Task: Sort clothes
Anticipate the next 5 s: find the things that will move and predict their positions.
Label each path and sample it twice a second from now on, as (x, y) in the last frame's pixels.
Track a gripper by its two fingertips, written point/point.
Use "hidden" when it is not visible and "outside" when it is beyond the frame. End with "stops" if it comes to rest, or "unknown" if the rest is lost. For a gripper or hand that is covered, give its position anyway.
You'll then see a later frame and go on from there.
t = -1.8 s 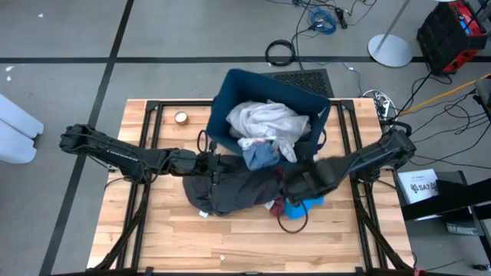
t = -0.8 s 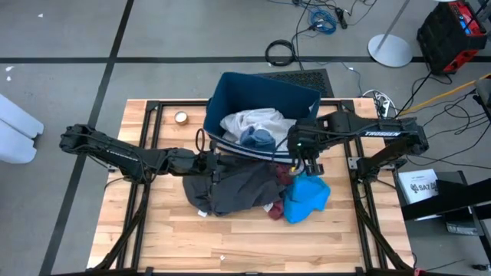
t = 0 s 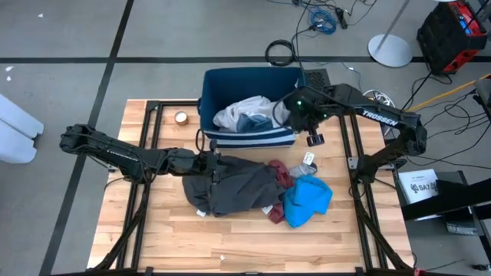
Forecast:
grey sock with white tag: (303, 168) (303, 168) hidden hidden hidden hidden hidden hidden (279, 166) (271, 151) (251, 124)
robot's right gripper: (298, 126)/(298, 126) (296, 124)/(296, 121) (296, 125)/(294, 116) (296, 157)/(298, 149) (293, 173)/(298, 166) (293, 176)/(298, 170) (294, 176)/(298, 170) (294, 173)/(295, 173) (279, 176)/(279, 176) (272, 155)/(272, 155) (250, 109)/(250, 109)

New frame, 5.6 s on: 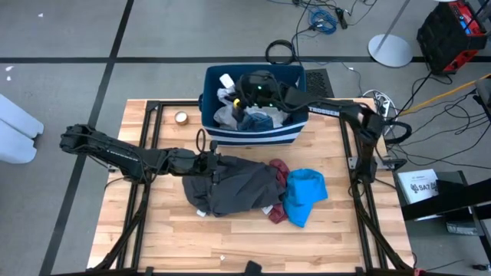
grey sock with white tag: (228, 91) (228, 107) (226, 116) stops
bright blue garment: (304, 196) (304, 196) (304, 196) (304, 196) (304, 196) (304, 198) (303, 199) (289, 191) (277, 180) (274, 121) (274, 94)
robot's right gripper: (226, 97)/(226, 97) (226, 102)/(229, 96) (244, 100)/(248, 93) (273, 158)/(274, 150) (289, 181)/(291, 173) (294, 187)/(297, 181) (297, 188)/(297, 188) (289, 181)/(289, 181) (285, 162)/(285, 162) (283, 95)/(283, 95) (283, 65)/(283, 65)

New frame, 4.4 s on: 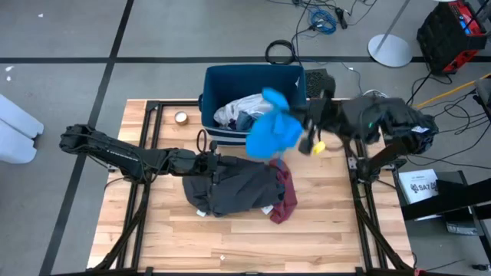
bright blue garment: (274, 127) (272, 94) (278, 98) (279, 102) (280, 105) stops
maroon garment: (282, 192) (282, 192) (282, 192) (282, 192) (282, 192) (282, 192) (282, 192) (282, 192) (282, 192) (273, 173) (252, 144)
robot's right gripper: (284, 109)/(284, 109) (284, 65)/(284, 65) (278, 80)/(279, 80) (273, 90)/(277, 85) (270, 120)/(273, 112) (275, 161)/(277, 152) (276, 167)/(281, 160) (278, 166)/(283, 160) (275, 167)/(275, 166) (258, 164)/(258, 164) (257, 128)/(257, 128)

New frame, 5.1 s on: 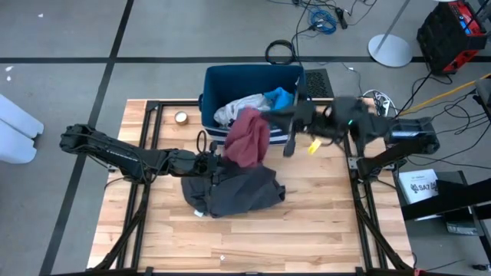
maroon garment: (247, 138) (267, 97) (240, 88) (241, 91) (242, 94) (242, 97) stops
dark grey garment: (231, 187) (231, 187) (231, 187) (231, 187) (231, 187) (231, 187) (231, 187) (231, 187) (231, 187) (235, 190) (241, 195)
robot's left gripper: (238, 167)/(238, 175) (238, 167)/(238, 175) (238, 167)/(238, 175) (238, 168)/(237, 176) (238, 168)/(237, 176) (237, 168)/(237, 176) (237, 168)/(237, 176) (232, 178)/(231, 186) (222, 185)/(222, 192) (229, 193)/(230, 199) (243, 208)/(243, 209)
robot's right gripper: (261, 114)/(261, 114) (268, 59)/(268, 59) (243, 55)/(243, 55) (235, 71)/(235, 71) (236, 74)/(237, 73) (245, 74)/(250, 68) (257, 107)/(259, 99) (267, 186)/(267, 179) (270, 196)/(270, 188) stops

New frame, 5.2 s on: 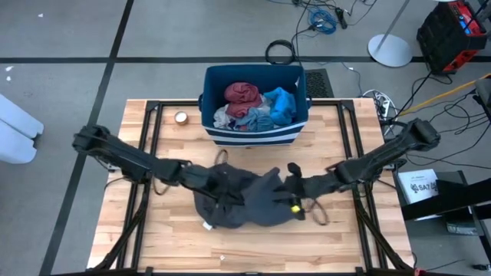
dark grey garment: (244, 197) (249, 190) (251, 185) (248, 183) (246, 181) (244, 180) (244, 180) (244, 180) (245, 181) (253, 181) (255, 180)
robot's left gripper: (244, 205)/(244, 205) (238, 168)/(238, 168) (231, 173)/(231, 173) (233, 175)/(233, 175) (240, 159)/(240, 159) (244, 158)/(244, 158) (245, 156)/(245, 156) (245, 157)/(246, 158) (242, 159)/(242, 165) (231, 182)/(228, 189) (234, 207)/(230, 215)
robot's right gripper: (273, 200)/(273, 192) (290, 218)/(286, 208) (295, 224)/(290, 213) (308, 228)/(302, 217) (296, 211)/(294, 200) (272, 207)/(272, 197) (255, 202)/(257, 195) (244, 205)/(247, 199) (248, 194)/(248, 194) (250, 178)/(250, 178) (248, 171)/(248, 171)

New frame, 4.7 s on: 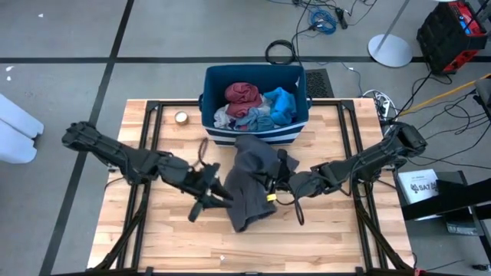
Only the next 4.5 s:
dark grey garment: (256, 180) (254, 180) (254, 183) (250, 186) (250, 189) (250, 189) (252, 192) (259, 196) (255, 176) (247, 176)
robot's left gripper: (233, 198)/(231, 206) (234, 205)/(230, 213) (226, 207)/(225, 214) (235, 204)/(235, 210) (235, 204)/(235, 210) (235, 205)/(235, 212) (239, 211)/(239, 217) (253, 214)/(253, 221) (247, 194)/(246, 203) (242, 182)/(241, 190)
robot's right gripper: (249, 171)/(249, 171) (248, 172)/(248, 172) (254, 177)/(254, 177) (246, 190)/(247, 188) (270, 194)/(273, 184) (274, 204)/(276, 196) (265, 210)/(267, 202) (247, 220)/(248, 211) (246, 197)/(246, 186) (245, 178)/(247, 167)

